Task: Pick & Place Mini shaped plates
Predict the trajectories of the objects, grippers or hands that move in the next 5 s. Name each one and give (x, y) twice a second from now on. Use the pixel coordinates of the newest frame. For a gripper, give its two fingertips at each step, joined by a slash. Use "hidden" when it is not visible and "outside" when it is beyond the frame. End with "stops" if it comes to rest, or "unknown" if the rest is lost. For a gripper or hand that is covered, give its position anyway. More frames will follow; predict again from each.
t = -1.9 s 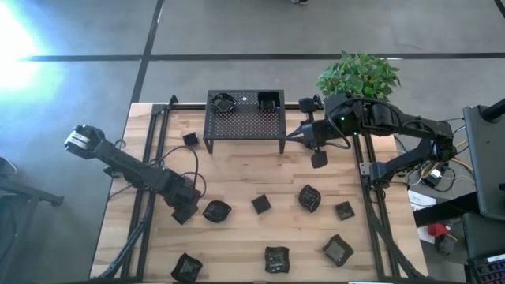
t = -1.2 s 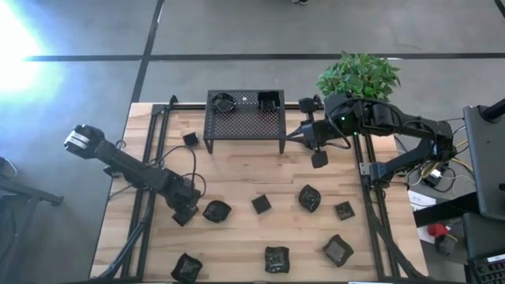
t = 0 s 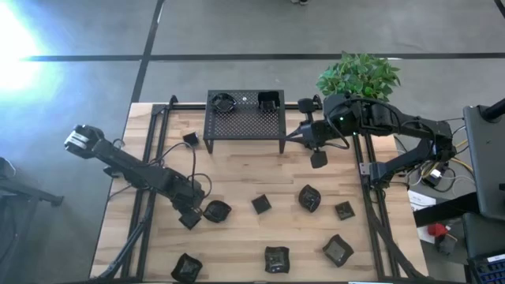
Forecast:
small black square dish: (190, 219) (205, 213) (223, 183) (237, 149) (248, 127) (245, 124) stops
robot's left gripper: (189, 212)/(189, 212) (203, 207)/(203, 207) (222, 177)/(222, 177) (230, 127)/(230, 127) (244, 122)/(244, 122) (240, 118)/(240, 118) stops

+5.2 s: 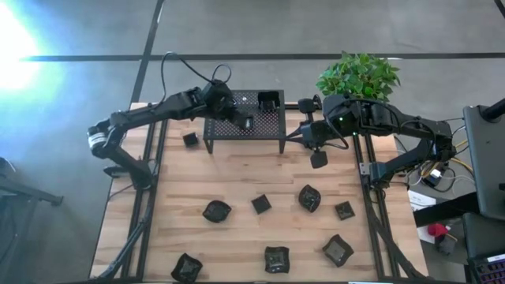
black wavy-edged dish: (217, 211) (217, 211) (217, 211) (217, 211) (217, 211) (217, 211) (218, 211) (218, 211) (217, 192) (217, 163) (217, 132)
robot's left gripper: (237, 113)/(240, 114) (232, 130)/(234, 134) (219, 172)/(219, 177) (218, 189)/(217, 193) (218, 199)/(217, 203) (218, 201)/(218, 205) (217, 204)/(217, 205) (217, 202)/(217, 202) (216, 183)/(216, 183) (212, 144)/(212, 144) (216, 104)/(216, 104)

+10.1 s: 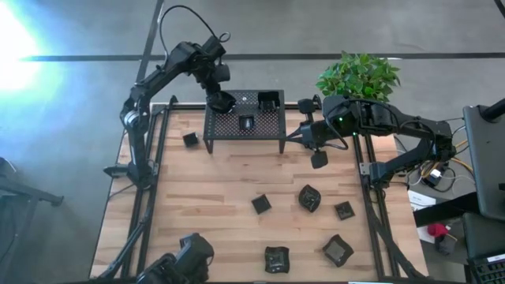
robot's left gripper: (218, 94)/(218, 94) (219, 93)/(219, 93) (219, 93)/(219, 93) (219, 88)/(220, 91) (214, 81)/(215, 85) (205, 101)/(205, 101) (190, 127)/(190, 127) (179, 144)/(179, 145) (181, 155)/(181, 155) (183, 154)/(183, 155) (183, 142)/(187, 144)

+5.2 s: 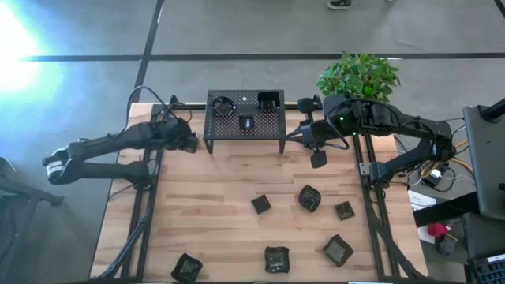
small black square dish: (190, 140) (190, 140) (190, 140) (190, 140) (190, 140) (190, 139) (191, 139) (190, 136) (189, 123) (190, 112) (206, 116)
robot's left gripper: (180, 140)/(184, 141) (176, 137)/(180, 137) (177, 139)/(180, 138) (181, 140)/(185, 138) (182, 141)/(186, 139) (183, 140)/(185, 139) (185, 139)/(185, 139) (184, 134)/(184, 134) (179, 120)/(179, 120) (181, 105)/(181, 105) (203, 106)/(203, 106)

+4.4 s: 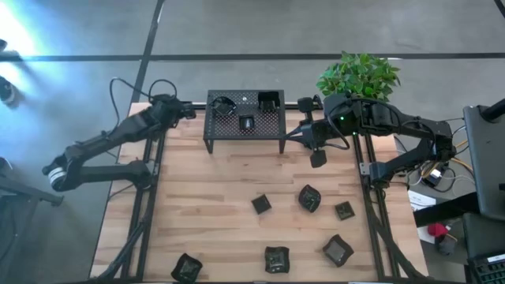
small black square dish: (188, 111) (201, 115) (225, 117) (238, 119) (246, 121) stops
robot's left gripper: (179, 106)/(179, 106) (198, 105)/(198, 105) (220, 110)/(220, 110) (235, 116)/(235, 116) (239, 117)/(239, 117) (239, 117)/(239, 117) (239, 118)/(241, 117) (237, 115)/(240, 115) (234, 116)/(237, 117) (235, 132)/(236, 134) (234, 139)/(234, 139)
robot's right gripper: (283, 139)/(283, 139) (284, 139)/(284, 139) (284, 139)/(284, 139) (284, 140)/(284, 140) (284, 141)/(284, 141) (284, 141)/(284, 141) (284, 141)/(284, 141) (287, 139)/(287, 139) (297, 137)/(297, 137) (305, 146)/(305, 146) (318, 167)/(318, 166)

